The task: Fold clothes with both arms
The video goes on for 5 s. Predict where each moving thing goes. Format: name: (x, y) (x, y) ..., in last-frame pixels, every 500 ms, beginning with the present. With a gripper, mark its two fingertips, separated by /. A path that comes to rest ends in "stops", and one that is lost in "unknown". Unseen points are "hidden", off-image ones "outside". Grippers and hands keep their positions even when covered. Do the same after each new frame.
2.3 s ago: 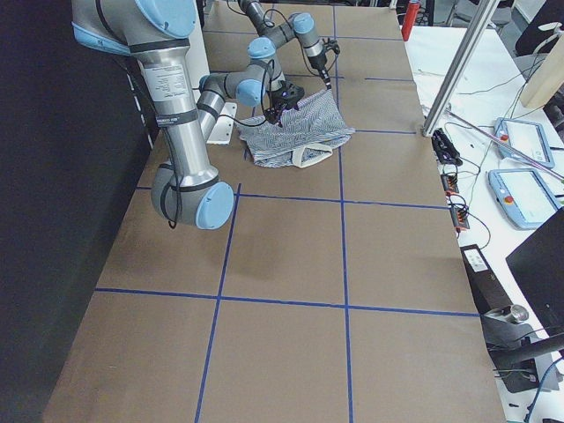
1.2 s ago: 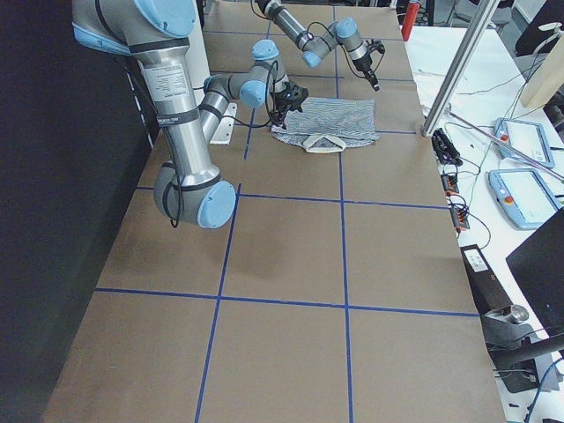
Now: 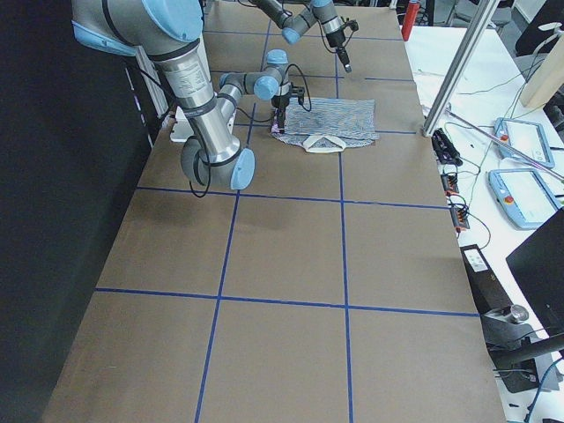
robot's right gripper: (281, 123)/(281, 135) (279, 131)/(281, 142) (283, 144)/(287, 155) (294, 131)/(298, 142) (298, 125)/(301, 136) (297, 130)/(301, 140) (299, 134)/(303, 144) (305, 145)/(311, 156) (319, 129)/(323, 141) (325, 132)/(328, 143) (335, 141)/(339, 153)

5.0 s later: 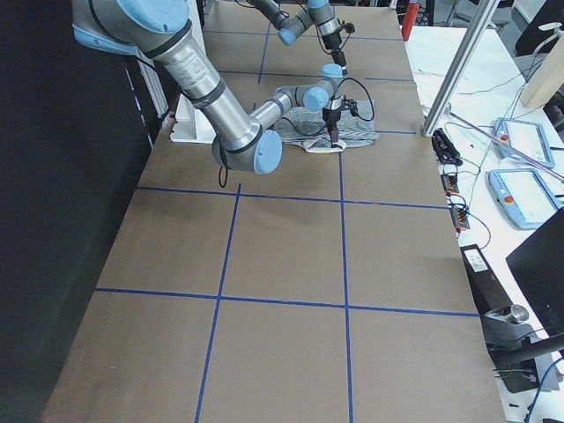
robot's left gripper: (343, 75)/(346, 76) (343, 75)/(346, 76) (341, 74)/(344, 75) (341, 73)/(343, 74) (341, 73)/(343, 75) (341, 73)/(343, 75) (340, 74)/(342, 75) (316, 81)/(319, 82) (287, 94)/(291, 97) (281, 95)/(285, 99) (280, 98)/(282, 100)
robot's right gripper: (334, 140)/(338, 152) (335, 134)/(337, 148) (318, 122)/(314, 136) (297, 122)/(289, 132) (290, 128)/(280, 138) (285, 133)/(282, 136) (283, 133)/(282, 134) stops

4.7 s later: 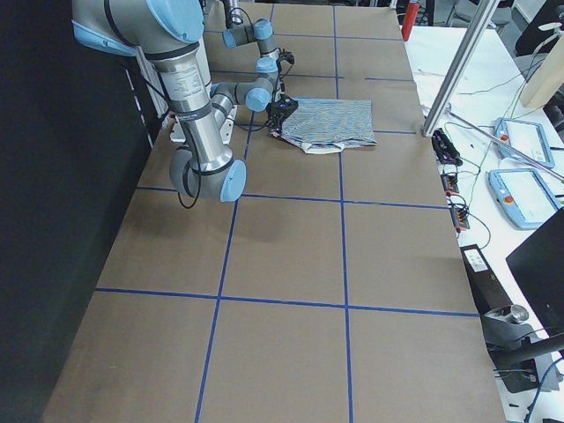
robot's left gripper: (280, 96)/(284, 100) (280, 99)/(281, 100) (277, 99)/(279, 101) (276, 100)/(278, 101) (273, 91)/(273, 91) (269, 79)/(269, 79) (300, 80)/(300, 80) (332, 90)/(332, 90) (365, 83)/(368, 86) (347, 89)/(347, 89) (318, 107)/(318, 107)
robot's right gripper: (280, 132)/(280, 133) (280, 132)/(280, 133) (280, 132)/(280, 132) (280, 132)/(280, 132) (276, 128)/(276, 129) (270, 118)/(269, 119) (308, 115)/(307, 116) (339, 124)/(338, 125) (368, 119)/(359, 130) (363, 115)/(352, 130) (343, 111)/(334, 127)

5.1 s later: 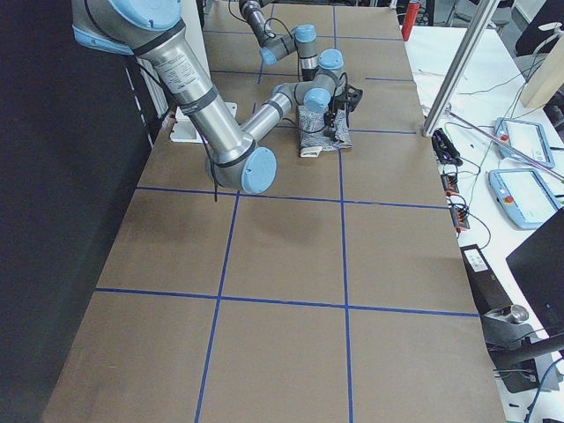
robot's left gripper: (317, 111)/(317, 111) (341, 115)/(341, 115) (370, 99)/(370, 99) (365, 87)/(365, 88) (360, 82)/(360, 82) (358, 81)/(358, 81) (340, 97)/(340, 97) (326, 108)/(326, 108) (342, 109)/(342, 109) (371, 97)/(371, 97) (363, 74)/(363, 74)
robot's right gripper: (341, 111)/(332, 127) (338, 114)/(328, 130) (330, 115)/(321, 131) (323, 120)/(318, 130) (336, 127)/(336, 127) (364, 136)/(364, 136) (382, 134)/(382, 134) (381, 140)/(381, 140) (378, 144)/(378, 144) (374, 147)/(374, 147) (374, 164)/(374, 164)

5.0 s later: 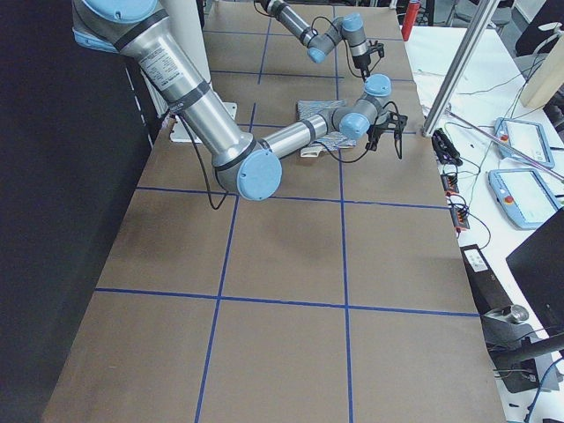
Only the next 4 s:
robot's left gripper: (364, 77)/(364, 77) (356, 36)/(356, 36) (347, 4)/(345, 7) outside/(328, 2) outside/(326, 4) outside/(324, 1) outside outside/(311, 1) outside/(310, 1)
robot's right gripper: (374, 161)/(374, 161) (374, 199)/(374, 202) (358, 234)/(360, 257) (337, 256)/(340, 285) (332, 263)/(334, 292) (329, 260)/(330, 289) (328, 253)/(329, 281) (325, 255)/(325, 283) (318, 256)/(320, 284)

